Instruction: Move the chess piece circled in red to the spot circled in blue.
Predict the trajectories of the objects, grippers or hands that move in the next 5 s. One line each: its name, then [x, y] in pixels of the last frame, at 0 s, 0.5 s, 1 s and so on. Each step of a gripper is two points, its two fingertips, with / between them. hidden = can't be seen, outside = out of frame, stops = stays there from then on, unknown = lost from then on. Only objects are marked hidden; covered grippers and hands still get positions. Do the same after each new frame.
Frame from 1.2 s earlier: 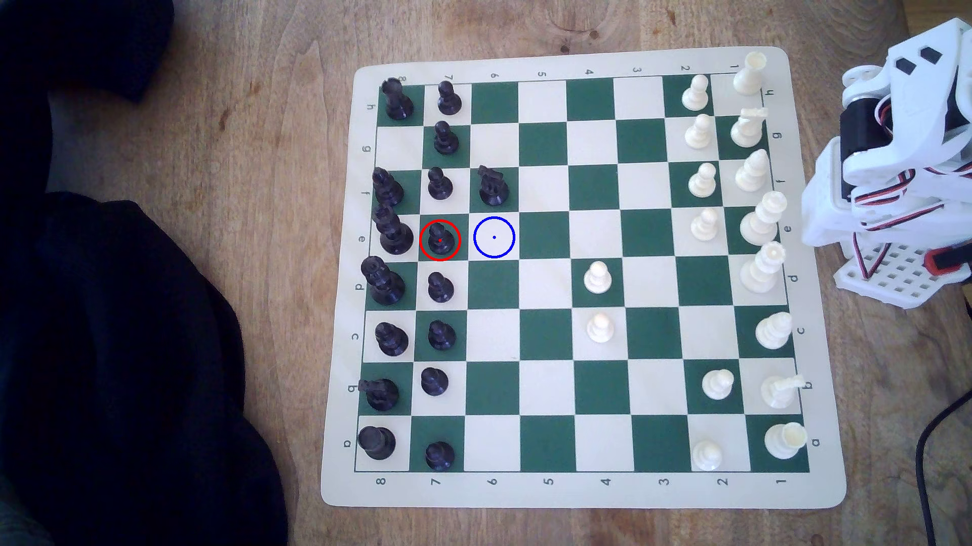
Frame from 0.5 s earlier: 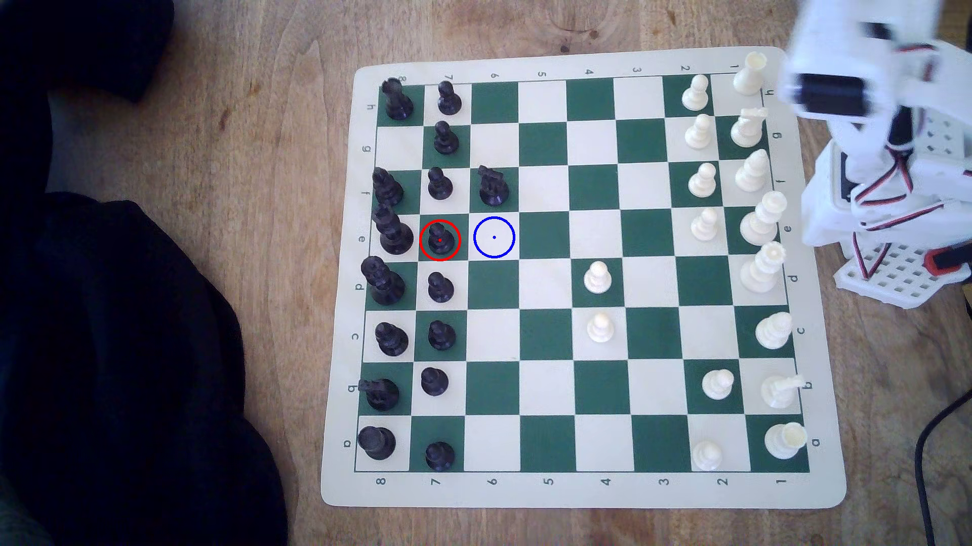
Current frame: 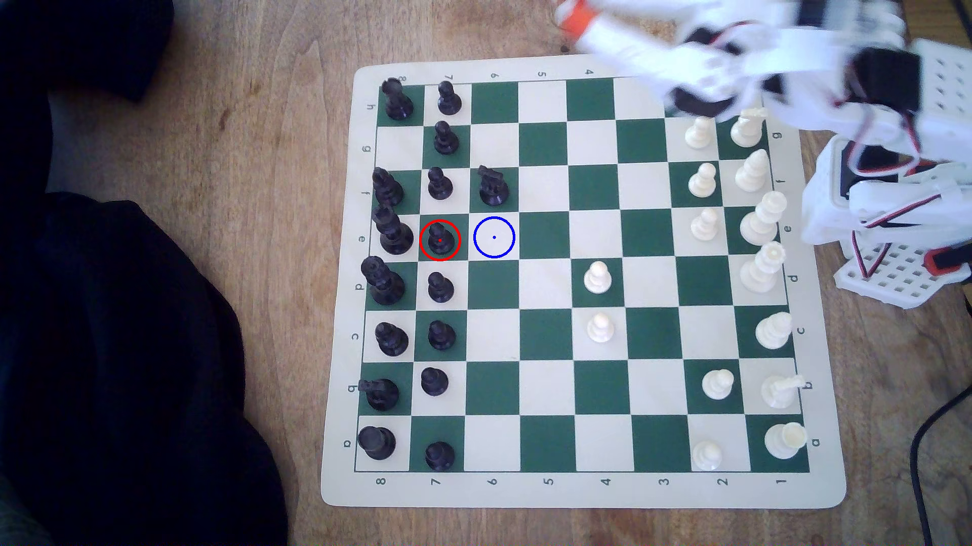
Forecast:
gripper: [555, 21]/[555, 21] [522, 133]/[521, 102] [497, 187]/[494, 156] [469, 218]/[467, 196] [439, 251]/[438, 230] [433, 259]/[432, 238] [436, 261]/[435, 240] [434, 244]/[434, 222] [435, 249]/[435, 228] [429, 252]/[429, 232] [429, 253]/[429, 245]

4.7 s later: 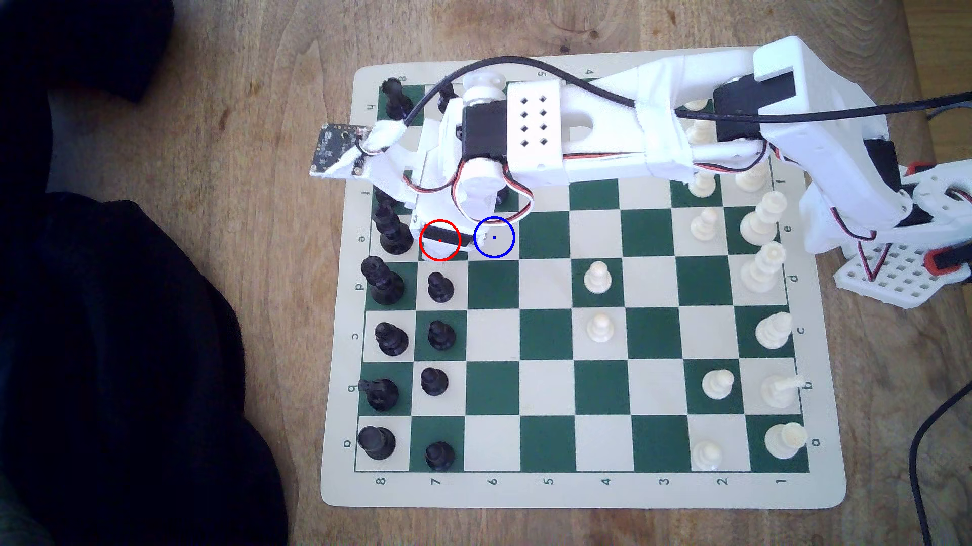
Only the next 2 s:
black pawn: hidden hidden [454, 224] [486, 231] [495, 234]
gripper: [429, 253]/[429, 234] [429, 253]/[429, 245] [437, 235]/[436, 227] [481, 240]/[481, 232] [492, 244]/[491, 237]

